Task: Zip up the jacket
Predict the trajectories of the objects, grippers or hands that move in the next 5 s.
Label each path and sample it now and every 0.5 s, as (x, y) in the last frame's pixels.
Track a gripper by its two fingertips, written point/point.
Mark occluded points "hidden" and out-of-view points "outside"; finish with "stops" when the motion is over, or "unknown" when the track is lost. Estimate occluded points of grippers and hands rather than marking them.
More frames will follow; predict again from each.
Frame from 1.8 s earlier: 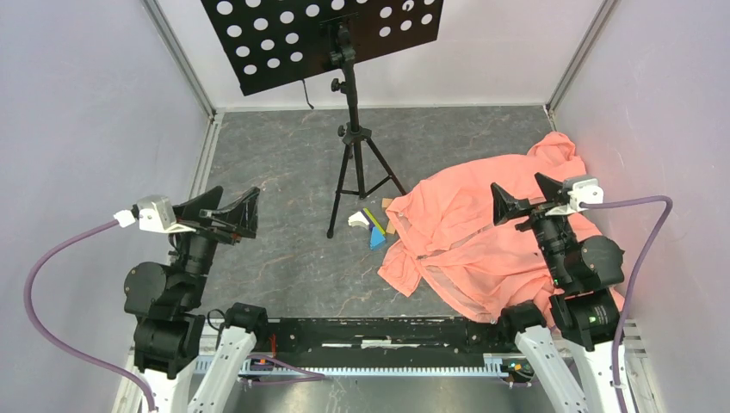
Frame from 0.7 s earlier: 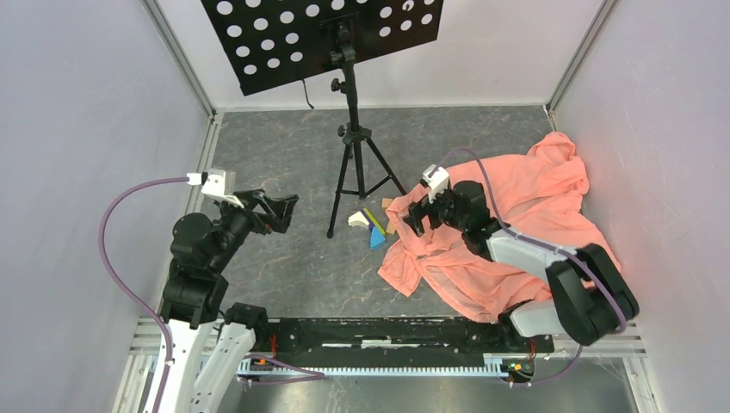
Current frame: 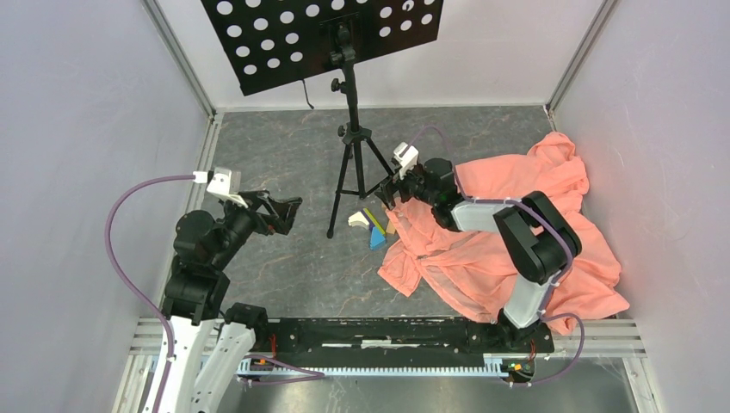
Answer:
black tripod music stand: (349, 89) (345, 87) (340, 85) (324, 76) (302, 63) (291, 57) stops
robot's left gripper: (270, 191)/(299, 197) (270, 191)/(300, 197) (270, 191)/(299, 197) (270, 191)/(299, 197) (270, 191)/(299, 197) (270, 191)/(300, 197) (276, 192)/(304, 198) (356, 225)/(377, 230) (414, 240)/(426, 239) (421, 242)/(434, 240) (424, 247)/(432, 245)
robot's right gripper: (376, 191)/(395, 170) (369, 188)/(388, 168) (361, 183)/(380, 163) (350, 174)/(369, 155) (334, 162)/(354, 144) (322, 154)/(342, 138) (355, 144)/(381, 129) (431, 231)/(457, 223) (460, 251)/(472, 252) (452, 255)/(459, 255) (449, 255)/(456, 255)

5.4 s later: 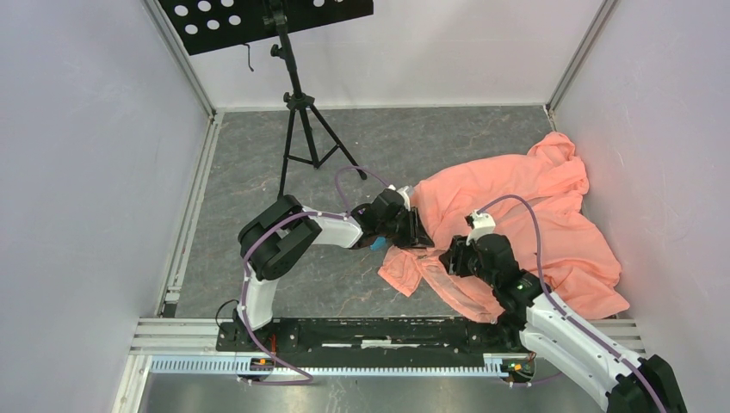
robot's left gripper: (427, 246)/(433, 245) (431, 246)/(431, 246) (432, 243)/(432, 243) (433, 242)/(433, 242) (432, 243)/(432, 243) (431, 238)/(431, 238) (432, 237)/(432, 237) (431, 240)/(431, 240) (430, 239)/(430, 239) (432, 236)/(432, 236) (437, 226)/(437, 226)
robot's right gripper: (440, 257)/(452, 255) (427, 264)/(442, 267) (428, 257)/(434, 263) (428, 260)/(433, 267) (432, 258)/(432, 258) (431, 247)/(431, 247) (435, 254)/(437, 255) (428, 256)/(435, 261) (432, 252)/(434, 254) (439, 257)/(439, 257) (439, 232)/(439, 232)

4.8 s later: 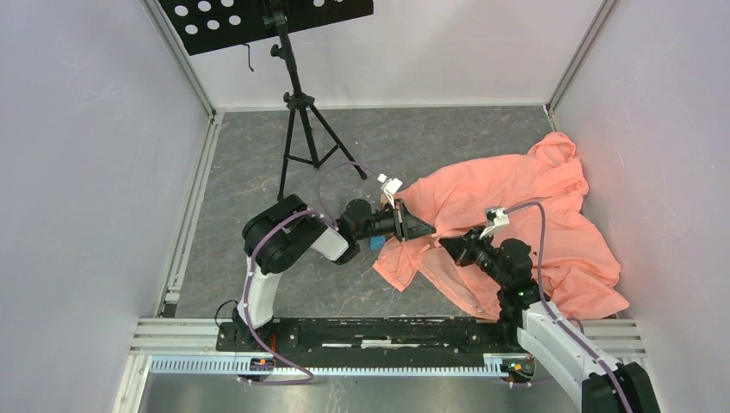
robot's right gripper: (440, 240)/(440, 240) (437, 227)/(437, 227) (441, 223)/(441, 223) (445, 225)/(445, 225) (450, 264)/(450, 265) (452, 267)/(464, 272) (448, 281)/(460, 288) (448, 280)/(457, 285) (447, 279)/(454, 283) (447, 280)/(453, 284) (454, 271)/(455, 271)

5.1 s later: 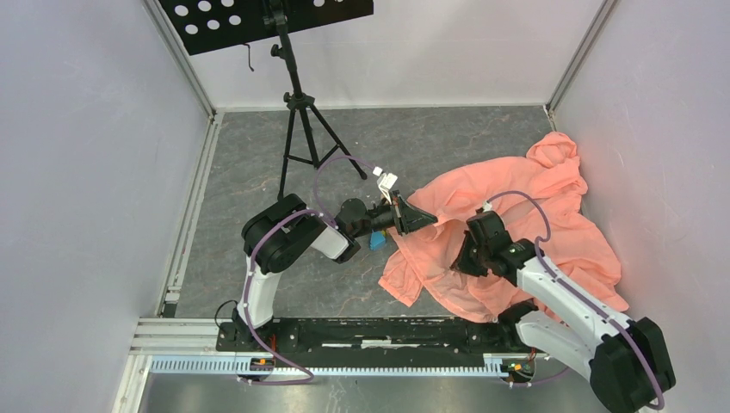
robot's left gripper: (437, 218)/(437, 218) (436, 212)/(436, 212) (435, 206)/(435, 206) (435, 191)/(435, 191) (437, 190)/(437, 190) (441, 194)/(441, 194) stops
robot's right gripper: (453, 266)/(454, 267) (442, 257)/(442, 257) (442, 221)/(442, 221) (438, 223)/(438, 223) (440, 216)/(440, 216) (441, 214)/(441, 214) (444, 210)/(444, 210) stops

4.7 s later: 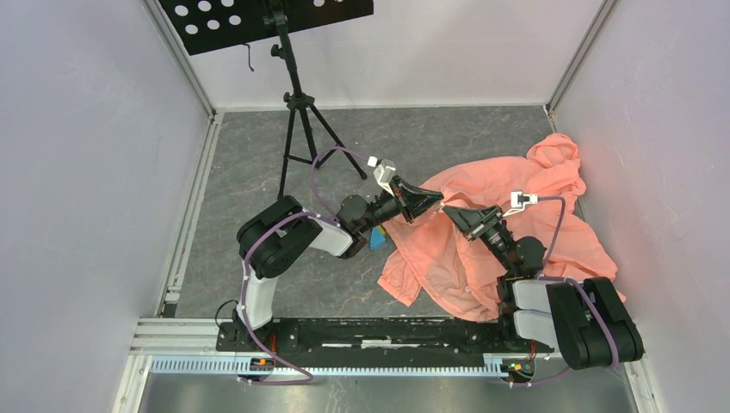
robot's left gripper: (443, 194)/(443, 194) (443, 197)/(443, 197) (440, 195)/(440, 195) (438, 196)/(438, 196) (435, 202)/(435, 202) (428, 223)/(428, 223) (420, 232)/(424, 232) (422, 206)/(431, 205) (431, 212)/(435, 212) stops

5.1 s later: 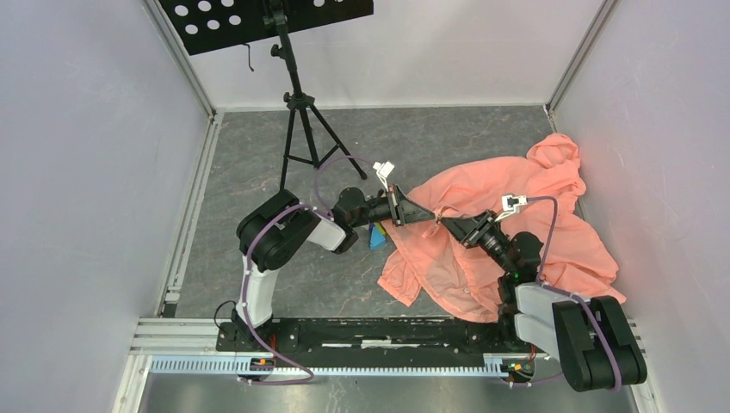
robot's left gripper: (434, 215)/(434, 215) (431, 223)/(431, 223) (430, 222)/(430, 222) (431, 223)/(431, 223) (432, 226)/(432, 226) (432, 226)/(432, 226) (432, 227)/(432, 227) (432, 228)/(432, 228) (431, 230)/(431, 230) (428, 231)/(428, 231) (414, 242)/(414, 242)
robot's right gripper: (441, 219)/(444, 219) (436, 249)/(452, 250) (422, 235)/(442, 219) (426, 258)/(421, 230) (437, 262)/(425, 248) (437, 250)/(424, 240) (432, 243)/(426, 239) (424, 242)/(424, 242) (420, 229)/(420, 229) (441, 205)/(441, 205) (480, 197)/(480, 197)

